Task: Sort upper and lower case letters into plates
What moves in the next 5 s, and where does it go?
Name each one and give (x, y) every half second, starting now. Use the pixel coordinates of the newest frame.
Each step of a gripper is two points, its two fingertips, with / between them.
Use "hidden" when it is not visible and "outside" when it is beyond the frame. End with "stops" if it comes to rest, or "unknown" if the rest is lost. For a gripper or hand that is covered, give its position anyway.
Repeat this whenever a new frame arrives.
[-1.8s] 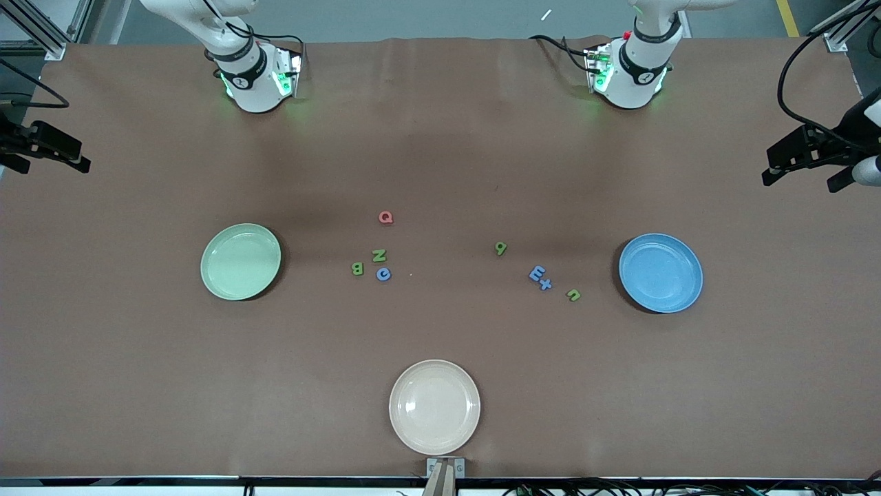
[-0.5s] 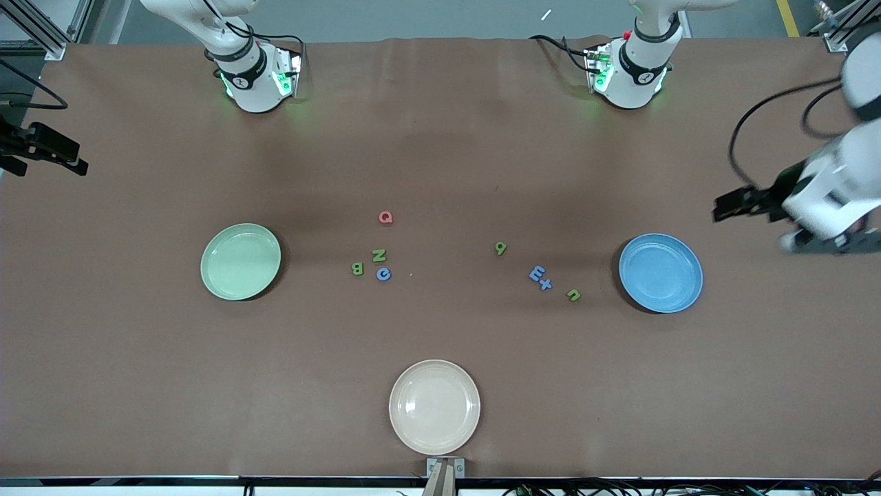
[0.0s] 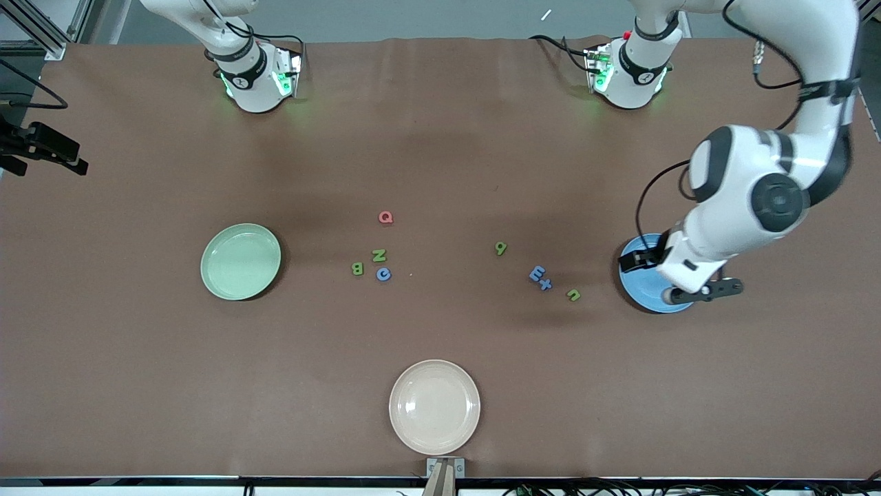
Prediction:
green letter u: (573, 295) (573, 295) hidden hidden hidden hidden hidden hidden hidden hidden (662, 262)
robot's left gripper: (627, 268)/(668, 261) (577, 289)/(609, 272) (565, 299)/(590, 281) (564, 299)/(584, 286) (569, 301)/(577, 295) (584, 293)/(593, 288) (659, 264)/(670, 262) (658, 265)/(669, 264) (659, 264)/(670, 264) (646, 266)/(673, 266) (581, 281)/(615, 270)
robot's right gripper: (29, 171)/(85, 170) (30, 174)/(86, 173) (58, 209)/(107, 211) (126, 230)/(170, 233) (232, 254)/(271, 257) (280, 263)/(319, 263) (305, 272)/(341, 272) (333, 272)/(366, 272) (338, 272)/(364, 271) (345, 268)/(369, 267) (346, 269)/(368, 268)

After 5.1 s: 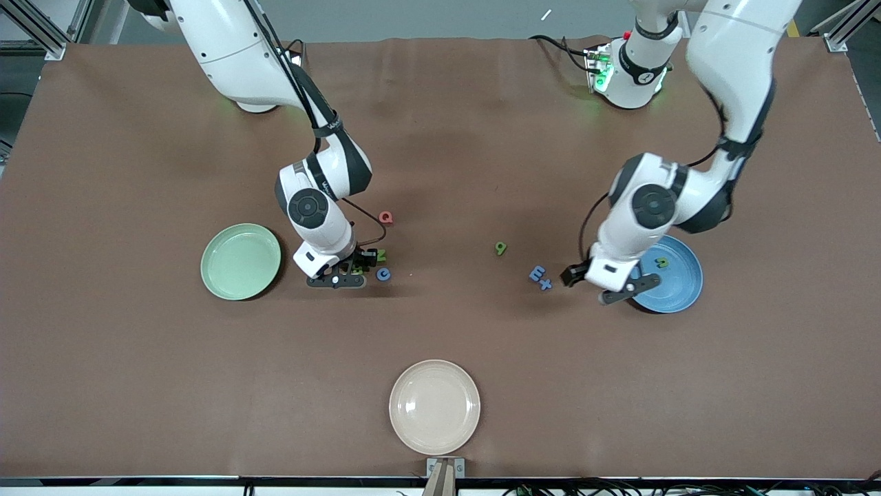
green letter B: (358, 269) (357, 267) hidden hidden hidden (246, 251) stops
robot's left gripper: (569, 284)/(603, 271) (537, 288)/(567, 273) (530, 291)/(556, 277) (532, 291)/(552, 281) (539, 290)/(548, 285) (556, 290)/(566, 285) (620, 283)/(630, 280) (660, 286)/(670, 283) (666, 290)/(677, 287) (664, 291)/(674, 289) (660, 293)/(680, 288)
robot's right gripper: (347, 269)/(368, 268) (351, 270)/(361, 270) (299, 268)/(310, 268) (227, 262)/(237, 261) (236, 252)/(245, 251) (229, 250)/(254, 248) (281, 242)/(316, 241) (337, 228)/(372, 226) (364, 216)/(398, 215) stops

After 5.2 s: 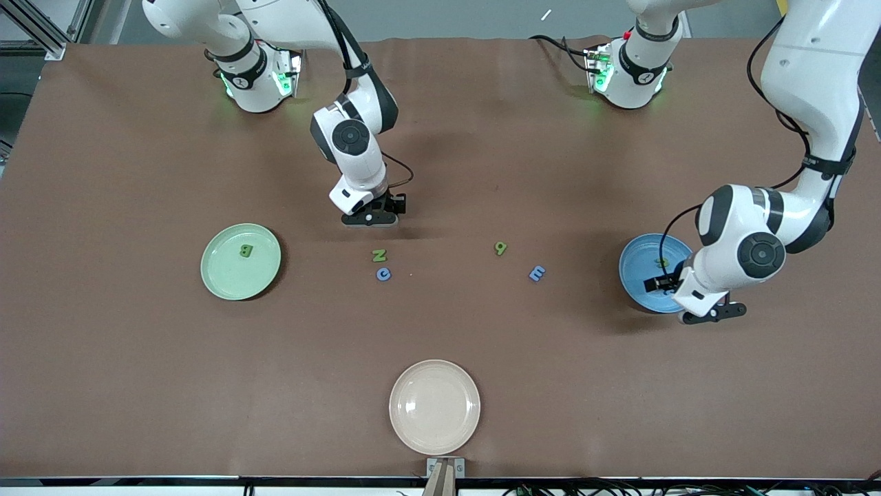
robot's left gripper: (652, 288)/(684, 281) (589, 276)/(624, 262) (542, 279)/(569, 256) (536, 286)/(558, 260) (530, 284)/(551, 259) (529, 284)/(547, 262) (531, 280)/(540, 269) (544, 282)/(554, 271) (601, 274)/(614, 265) (645, 261)/(659, 255) (639, 259)/(652, 254)
robot's right gripper: (372, 218)/(396, 217) (374, 220)/(397, 219) (380, 222)/(394, 221) (364, 234)/(377, 234) (300, 255)/(314, 255) (249, 258)/(263, 258) (252, 257)/(266, 256) (247, 257)/(270, 256) (263, 257)/(300, 256) (324, 246)/(360, 243) (349, 246)/(384, 246)

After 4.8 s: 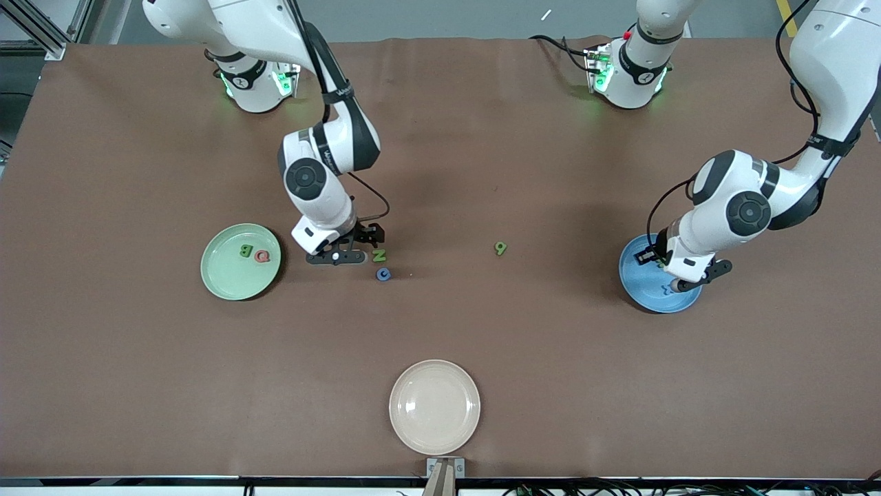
green letter N: (379, 255) hidden hidden hidden hidden (315, 266) hidden (220, 266) (224, 267) (227, 268) hidden
robot's left gripper: (639, 259)/(652, 253) (640, 260)/(653, 254) (639, 261)/(651, 255) (630, 267)/(663, 254) (561, 256)/(590, 235) (508, 260)/(526, 231) (500, 264)/(515, 235) (495, 260)/(510, 234) (496, 258)/(506, 240) (496, 256)/(502, 245) (513, 274)/(520, 263)
robot's right gripper: (340, 246)/(375, 244) (368, 248)/(400, 249) (373, 253)/(400, 253) (376, 255)/(396, 254) (375, 258)/(388, 258) (333, 262)/(346, 261) (242, 262)/(256, 258) (205, 264)/(218, 260) (217, 265)/(230, 261) (214, 268)/(236, 261) (219, 272)/(254, 263)

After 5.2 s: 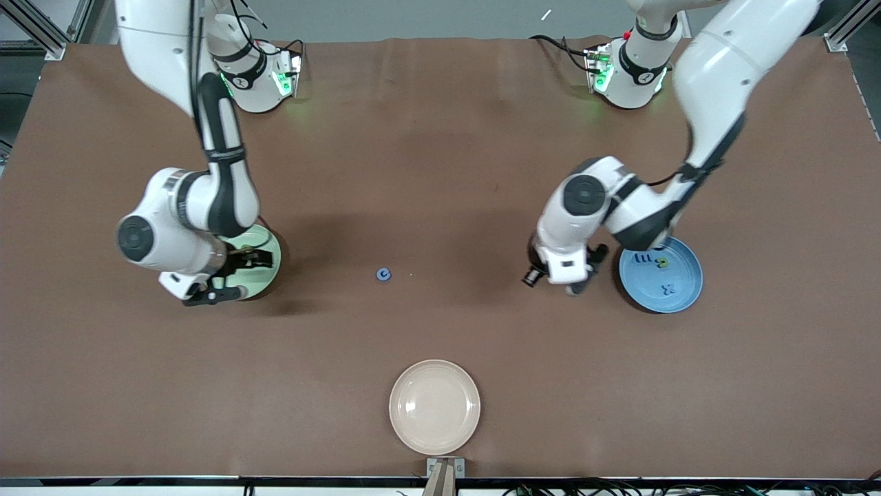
robot's left gripper: (532, 281)/(540, 270) (624, 284)/(635, 275) (672, 283)/(683, 275) (677, 284)/(688, 277) (672, 282)/(683, 275) (671, 281)/(683, 275) (671, 282)/(684, 274) (664, 294)/(694, 277) (682, 301)/(713, 280) (685, 304)/(716, 284) (651, 298)/(685, 283)
robot's right gripper: (237, 270)/(271, 264) (303, 262)/(339, 263) (350, 262)/(384, 264) (365, 262)/(397, 266) (375, 265)/(400, 268) (376, 267)/(398, 269) (377, 272)/(395, 273) (377, 276)/(391, 277) (364, 276)/(378, 277) (265, 283)/(280, 281) (225, 276)/(239, 273)

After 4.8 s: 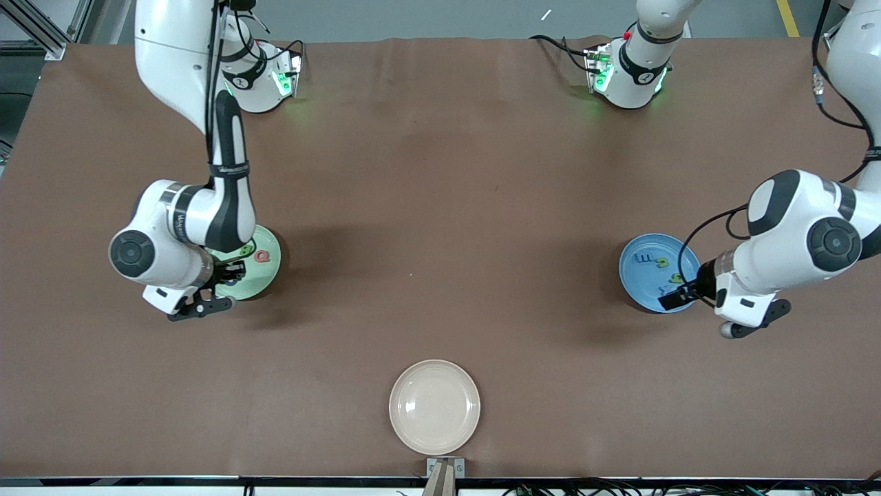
robot's left gripper: (663, 302)/(696, 284) (641, 291)/(678, 280) (647, 284)/(688, 280) (685, 273)/(729, 271) (722, 244)/(771, 243) (759, 182)/(815, 181) (765, 162)/(824, 165) stops
robot's right gripper: (225, 280)/(239, 277) (231, 274)/(245, 271) (229, 275)/(250, 270) (222, 275)/(256, 267) (184, 274)/(222, 267) (111, 257)/(156, 251) (117, 256)/(160, 257) (82, 252)/(132, 253) (63, 228)/(114, 230) (63, 219)/(115, 220) (66, 220)/(118, 221)

